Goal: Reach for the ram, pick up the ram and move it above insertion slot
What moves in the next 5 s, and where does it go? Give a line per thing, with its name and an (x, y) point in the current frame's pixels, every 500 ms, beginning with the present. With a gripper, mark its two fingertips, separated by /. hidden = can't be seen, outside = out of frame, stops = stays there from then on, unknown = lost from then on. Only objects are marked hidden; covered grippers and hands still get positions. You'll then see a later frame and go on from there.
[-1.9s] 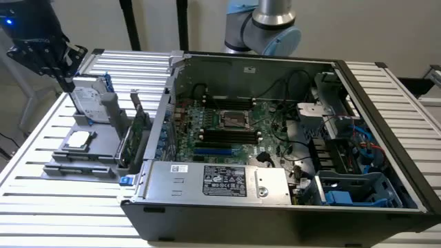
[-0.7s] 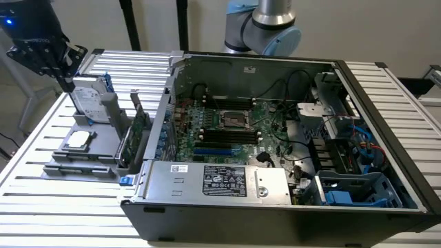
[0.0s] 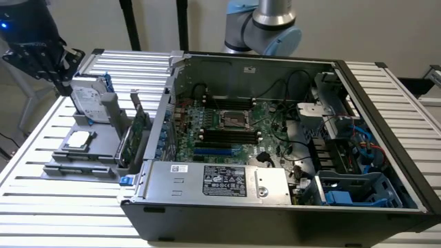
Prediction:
gripper: (69, 94)/(69, 94) (64, 101)/(64, 101) (59, 110)/(59, 110) (58, 118)/(57, 118) (61, 121)/(61, 121) stops

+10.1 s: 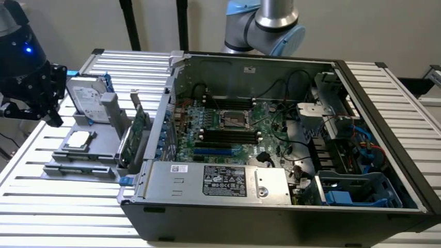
gripper: (57, 125)/(57, 125) (59, 124)/(56, 127) (62, 123)/(54, 131) (64, 126)/(57, 134) (66, 130)/(59, 138) (68, 133)/(61, 141) (69, 136)/(63, 145) (71, 140)/(64, 148) (72, 144)/(66, 152) (74, 147)/(68, 156) (75, 150)/(69, 159)

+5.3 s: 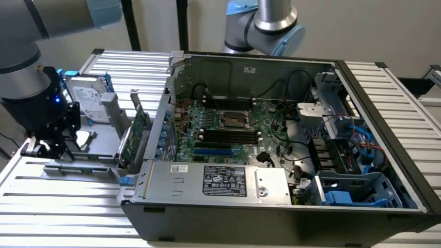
gripper: (76, 152)/(70, 161) (77, 156)/(72, 164) (78, 159)/(73, 167) (80, 161)/(75, 169) (81, 163)/(77, 172) (83, 165)/(79, 174) (84, 166)/(80, 174) (84, 167)/(80, 175) (85, 167)/(81, 176) stops

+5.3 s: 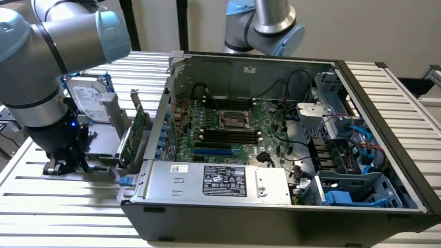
green RAM stick: (78, 170) (78, 170) (78, 170) (78, 170) (78, 170) (78, 170) (78, 169) (77, 168) (75, 165) (72, 162) (70, 159)
gripper: (83, 171)/(82, 172) (83, 171)/(82, 172) (83, 171)/(82, 172) (83, 171)/(82, 172) (83, 171)/(82, 172) (83, 171)/(82, 172) (83, 170)/(82, 172) (82, 169)/(82, 171) (82, 168)/(81, 170) (80, 166)/(80, 168) (78, 163)/(78, 165)

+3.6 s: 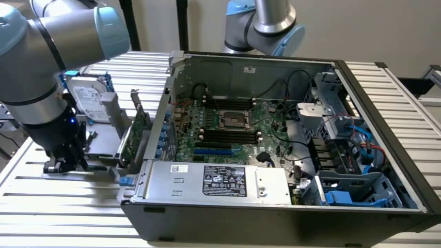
green RAM stick: (76, 168) (74, 165) (72, 162) (70, 158) (68, 154) (67, 148) (69, 141) (71, 133) (75, 125) (81, 117) (90, 112)
gripper: (82, 169)/(82, 171) (81, 168)/(81, 169) (80, 166)/(79, 167) (78, 163)/(77, 164) (74, 157)/(74, 158) (74, 150)/(73, 152) (75, 143)/(74, 144) (77, 135)/(77, 136) (82, 127)/(82, 128) (89, 119)/(89, 120) (99, 112)/(98, 114)

